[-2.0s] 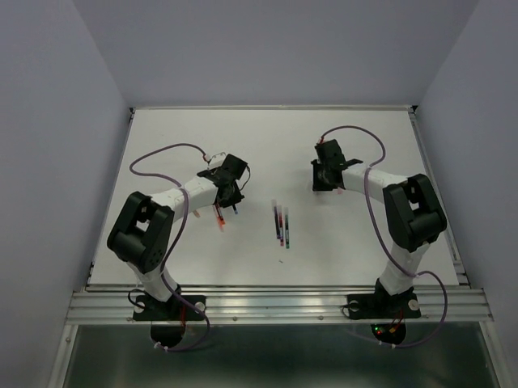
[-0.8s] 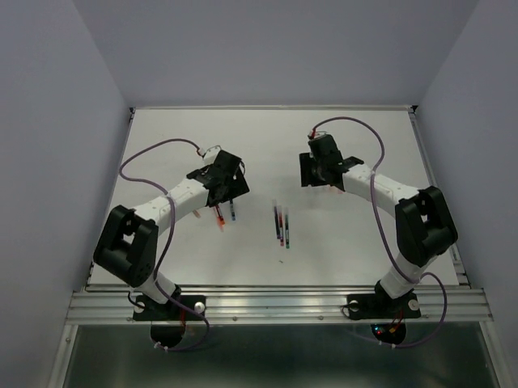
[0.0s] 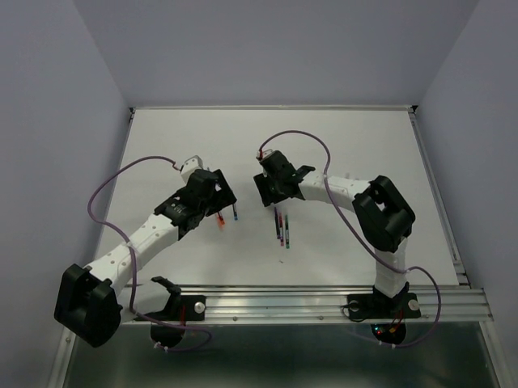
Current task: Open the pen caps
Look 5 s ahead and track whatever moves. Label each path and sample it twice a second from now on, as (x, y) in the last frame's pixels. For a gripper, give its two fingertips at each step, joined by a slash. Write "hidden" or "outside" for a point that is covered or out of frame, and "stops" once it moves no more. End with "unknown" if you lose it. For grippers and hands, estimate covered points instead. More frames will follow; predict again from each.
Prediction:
purple pen: (276, 220) (275, 220) (274, 221) (271, 216) (257, 195) (253, 191) (251, 189) stops
clear cap of purple pen: (274, 204) hidden hidden hidden hidden (251, 171) (251, 170) hidden hidden hidden hidden
robot's left gripper: (209, 205)/(232, 194) (207, 206)/(230, 195) (205, 207)/(228, 196) (210, 206)/(233, 196) (234, 200)/(254, 197) (247, 196)/(258, 195) (254, 193)/(256, 193) (254, 191)/(256, 191) stops
robot's right gripper: (264, 201)/(276, 196) (265, 204)/(275, 200) (266, 204)/(272, 202) (267, 202)/(270, 201) (254, 168)/(257, 168) (249, 163)/(252, 163) (247, 163)/(250, 164) (246, 168)/(251, 169) (245, 168)/(253, 169) (244, 163)/(252, 164) (245, 159)/(249, 160)

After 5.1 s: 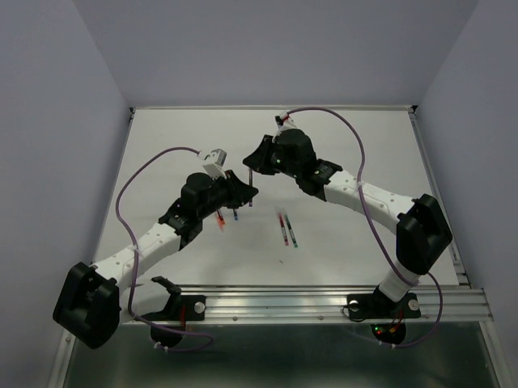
purple pen: (251, 185) (244, 192) (236, 200) (229, 202) (225, 200) (224, 201) (225, 203) (231, 205) stops
robot's left gripper: (255, 189)/(257, 189) (254, 211)/(255, 211) (241, 215)/(243, 214) (226, 208)/(228, 207) (224, 206)/(226, 205) (225, 206)/(226, 205) (222, 207)/(227, 205) (215, 209)/(235, 201) (207, 201)/(230, 190) (199, 214)/(222, 201) (198, 213)/(221, 201)
robot's right gripper: (246, 159)/(248, 159) (264, 128)/(267, 128) (293, 129)/(296, 129) (304, 179)/(307, 179) (302, 185)/(306, 185) (299, 186)/(307, 186) (298, 172)/(313, 172) (295, 172)/(315, 171) (263, 199)/(286, 190) (257, 210)/(279, 200) (256, 214)/(279, 204)

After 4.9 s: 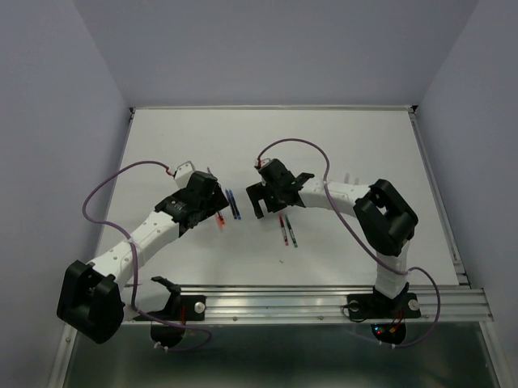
red pen: (282, 226) (282, 226) (282, 226) (277, 216) (268, 202) (259, 191) (255, 193) (255, 193) (255, 193) (252, 205) (242, 208)
clear cap of red pen: (278, 210) hidden hidden hidden hidden (257, 173) (254, 174) (254, 174) (254, 173) hidden hidden
robot's left gripper: (198, 213)/(221, 201) (198, 214)/(221, 202) (198, 214)/(221, 202) (198, 213)/(221, 201) (219, 208)/(241, 201) (248, 203)/(265, 202) (259, 198)/(264, 197) (260, 197)/(262, 196) (261, 195)/(262, 194) (258, 197)/(260, 197) (249, 212)/(251, 212)
robot's right gripper: (257, 213)/(279, 203) (257, 215)/(280, 206) (265, 213)/(279, 209) (274, 212)/(277, 211) (267, 200)/(271, 200) (254, 166)/(257, 167) (251, 171)/(254, 171) (249, 169)/(257, 170) (250, 167)/(254, 168) (253, 165)/(255, 165) (312, 121)/(314, 122)

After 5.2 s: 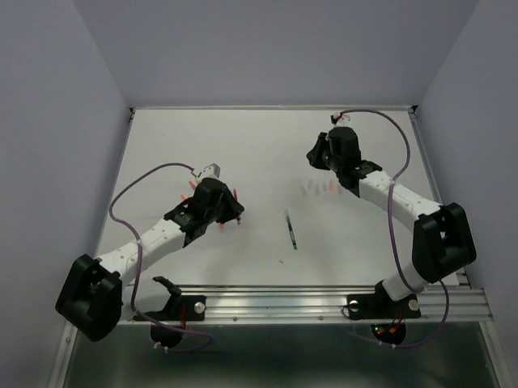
red pen: (236, 206) (217, 210) (212, 211) (211, 216) (216, 217) stops
green pen: (291, 230) (291, 230) (291, 230) (291, 230) (291, 230) (291, 230) (291, 223) (267, 188) (259, 187) (262, 198) (267, 210)
clear cap of green pen: (287, 213) (287, 213) (287, 213) (287, 213) (287, 213) hidden hidden (262, 163) (257, 167) (267, 148) (281, 124)
robot's left gripper: (240, 208)/(241, 207) (217, 215)/(219, 214) (210, 218)/(212, 216) (208, 223)/(214, 218) (204, 221)/(219, 211) (201, 213)/(223, 200) (210, 208)/(231, 198) (249, 205)/(267, 205) (259, 194)/(272, 195) (266, 193)/(267, 193) (275, 211)/(276, 212)
robot's right gripper: (310, 153)/(312, 154) (317, 195)/(319, 195) (313, 200)/(321, 201) (305, 198)/(318, 198) (281, 202)/(295, 199) (283, 214)/(291, 211) (287, 209)/(290, 208) (263, 165)/(266, 165) (254, 166)/(257, 166) (255, 165)/(257, 166) (280, 121)/(283, 121)

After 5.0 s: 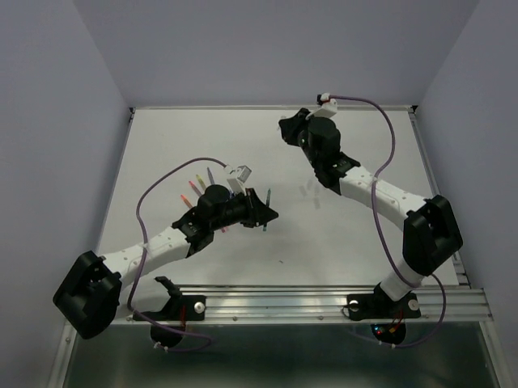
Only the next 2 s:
green pen: (267, 210) (261, 199) (256, 206) (252, 209) (248, 212)
clear cap of green pen: (281, 124) hidden hidden hidden (323, 203)
robot's left gripper: (275, 212)/(276, 212) (266, 202)/(268, 202) (259, 210)/(260, 210) (254, 215)/(256, 215) (248, 215)/(257, 212)
robot's right gripper: (280, 121)/(283, 121) (293, 152)/(296, 152) (316, 194)/(318, 194) (325, 199)/(328, 200) (322, 198)/(334, 200)

